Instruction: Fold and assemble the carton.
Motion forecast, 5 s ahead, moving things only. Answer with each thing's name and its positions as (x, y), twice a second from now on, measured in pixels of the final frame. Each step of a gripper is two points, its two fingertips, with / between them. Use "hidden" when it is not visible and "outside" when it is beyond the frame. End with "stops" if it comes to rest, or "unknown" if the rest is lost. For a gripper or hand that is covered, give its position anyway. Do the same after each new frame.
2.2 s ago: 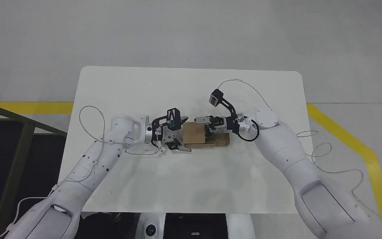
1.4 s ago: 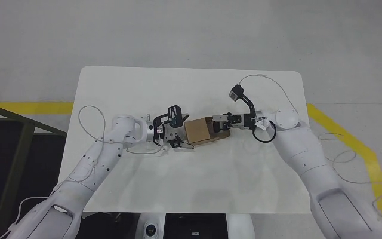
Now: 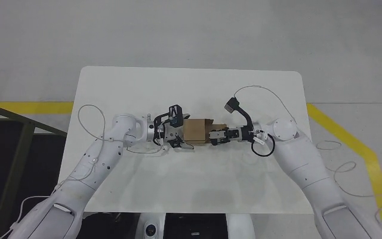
robot's right gripper: (210, 136)/(208, 138) (202, 133)/(199, 136) (206, 129)/(203, 132) (222, 122)/(220, 126) (209, 128)/(210, 128) (205, 134)/(206, 134) (205, 130)/(202, 134) (202, 127)/(198, 133) (198, 127)/(194, 134) (207, 122)/(204, 128) (232, 123)/(228, 127)

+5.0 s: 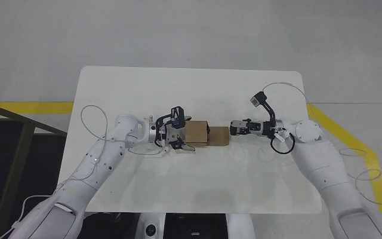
brown cardboard carton: (202, 134) (202, 134) (202, 134) (201, 134) (201, 133) (197, 135) (196, 135) (194, 135) (195, 135) stops
robot's right gripper: (232, 123)/(228, 127) (234, 131)/(230, 137) (226, 132)/(222, 139) (222, 128)/(217, 136) (224, 124)/(216, 132) (215, 128)/(208, 134) (208, 132)/(204, 136) (204, 136)/(204, 137) (206, 136)/(207, 137) (207, 136)/(208, 137) (210, 136)/(211, 137)

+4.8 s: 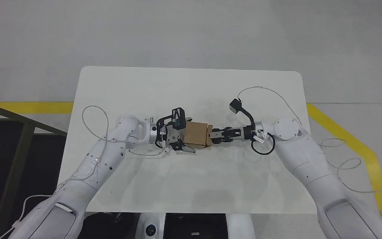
brown cardboard carton: (198, 135) (198, 135) (198, 135) (197, 135) (197, 134) (199, 134) (202, 133) stops
robot's left gripper: (191, 119)/(195, 152) (191, 120)/(195, 153) (191, 120)/(195, 153) (191, 120)/(195, 153) (191, 120)/(195, 153) (191, 120)/(195, 153) (191, 120)/(195, 153) (191, 120)/(195, 153) (192, 116)/(196, 149) (199, 116)/(202, 150) (200, 117)/(202, 151)
robot's right gripper: (209, 136)/(210, 137) (209, 136)/(210, 137) (208, 135)/(209, 136) (204, 135)/(206, 136) (206, 133)/(208, 134) (208, 133)/(211, 134) (211, 132)/(214, 133) (213, 132)/(217, 133) (214, 132)/(218, 133) (214, 136)/(216, 137) (210, 136)/(213, 137)

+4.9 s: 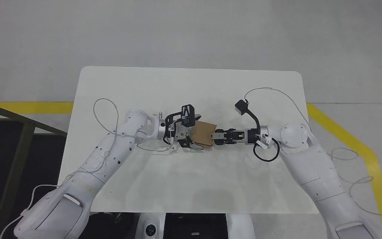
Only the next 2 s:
robot's left gripper: (200, 117)/(202, 151) (201, 117)/(203, 151) (193, 112)/(198, 147) (171, 84)/(182, 116) (149, 61)/(164, 82)
robot's right gripper: (211, 136)/(213, 137) (209, 136)/(211, 137) (218, 130)/(220, 131) (234, 117)/(233, 109) (257, 94)/(270, 79)

